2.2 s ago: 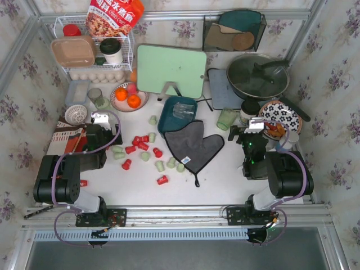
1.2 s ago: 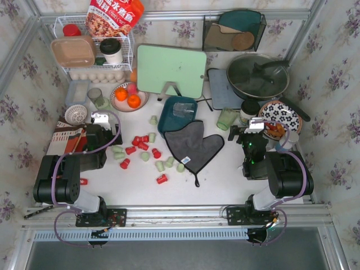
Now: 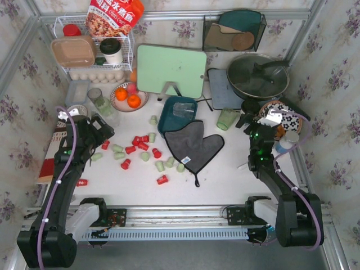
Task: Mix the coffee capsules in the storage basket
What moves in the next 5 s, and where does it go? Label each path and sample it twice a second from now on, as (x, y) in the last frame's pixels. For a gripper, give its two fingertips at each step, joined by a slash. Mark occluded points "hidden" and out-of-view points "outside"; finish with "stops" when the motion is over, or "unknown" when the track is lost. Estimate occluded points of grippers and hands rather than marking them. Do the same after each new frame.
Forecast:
grey oven mitt: (193, 146) (193, 146) (193, 146) (195, 140) (202, 126) (234, 121) (255, 125) (262, 141) (264, 161) (263, 175) (265, 179)
robot's left gripper: (95, 140)/(112, 129) (107, 141)/(123, 134) (108, 140)/(124, 132) stops
robot's right gripper: (243, 113)/(261, 119) (205, 129)/(223, 127) (190, 143)/(202, 142) (195, 140)/(195, 140) (204, 117)/(204, 117) (241, 109)/(241, 109) (258, 114)/(258, 114) (285, 131)/(285, 131) (273, 151)/(273, 151) (285, 168)/(286, 171) (277, 143)/(289, 162)

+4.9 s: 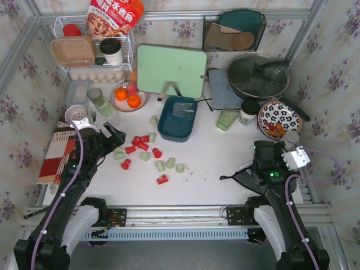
clear drinking glass: (184, 110) (184, 110) (184, 110) (184, 110) (184, 110) (184, 110) (183, 110) (187, 107) (188, 103) hidden hidden
robot's left gripper: (109, 142)/(125, 134) (119, 140)/(135, 134) (127, 137)/(144, 135) stops
robot's right gripper: (279, 151)/(289, 171) (263, 126)/(279, 137) (215, 119)/(232, 120) (182, 110)/(197, 109) (179, 109)/(192, 109) (181, 106)/(194, 107) (182, 107)/(189, 107) (184, 105)/(184, 105) (186, 100)/(186, 100) (210, 98)/(210, 98) (239, 121)/(239, 121)

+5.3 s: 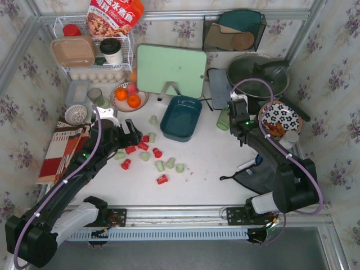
teal storage basket: (181, 119) (181, 119) (181, 119) (181, 119) (181, 119) (185, 121) (186, 124) (188, 122) stops
robot's left gripper: (124, 136)/(141, 133) (123, 136)/(141, 133) (125, 138)/(143, 135) (145, 124)/(159, 126) (158, 114)/(168, 116) (165, 120)/(167, 121) (168, 131)/(169, 131) (173, 128)/(174, 128) (165, 123)/(173, 122) (163, 144)/(176, 150) (165, 157)/(176, 164)
robot's right gripper: (240, 127)/(240, 127) (243, 131)/(246, 132) (240, 124)/(254, 125) (226, 126)/(240, 126) (225, 120)/(239, 119) (225, 120)/(239, 119) (226, 120)/(240, 119) (225, 120)/(240, 119) (224, 120)/(241, 119) (221, 122)/(237, 121) (219, 124)/(234, 123)

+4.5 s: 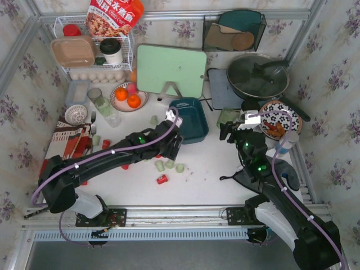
green coffee capsule: (170, 163) hidden hidden hidden hidden hidden hidden hidden (186, 132) stops
robot's left gripper: (163, 145)/(176, 151) (165, 158)/(176, 164) (165, 162)/(175, 168) (165, 163)/(174, 168) (168, 164)/(174, 167) (171, 154)/(177, 157) (176, 132)/(182, 135) (184, 121)/(193, 124) (173, 117)/(186, 120) (140, 138)/(153, 141) (135, 143)/(148, 146)
robot's right gripper: (221, 122)/(236, 121) (219, 124)/(234, 123) (219, 124)/(234, 122) (219, 124)/(233, 122) (218, 124)/(233, 122) (217, 125)/(232, 123) (214, 126)/(228, 123) (215, 124)/(231, 122) (213, 126)/(229, 123) (204, 132)/(219, 127) (185, 146)/(198, 139)

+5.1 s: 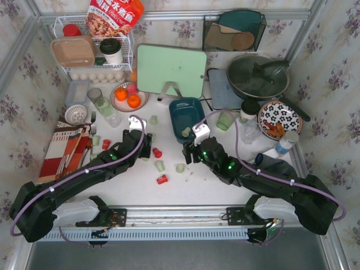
green coffee capsule: (180, 168) hidden hidden hidden hidden hidden hidden (195, 136) (195, 136) (195, 136) hidden
robot's right gripper: (182, 150)/(195, 144) (173, 166)/(184, 159) (178, 166)/(181, 165) (174, 144)/(179, 142) (192, 124)/(197, 123) (187, 125)/(193, 123) (183, 127)/(195, 123) (168, 151)/(179, 145) (159, 167)/(171, 160) (155, 176)/(168, 169) (159, 178)/(165, 174)

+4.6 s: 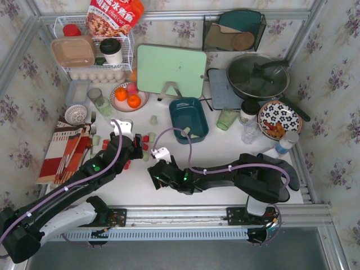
robot's right gripper: (154, 179)/(167, 171) (159, 178)/(167, 174) (170, 149)/(180, 146) (189, 124)/(199, 123) (184, 128)/(198, 125) (174, 133)/(187, 128) (155, 162)/(164, 156) (155, 168)/(164, 162) (159, 166)/(164, 163) (179, 132)/(185, 130) (184, 131)/(196, 127)

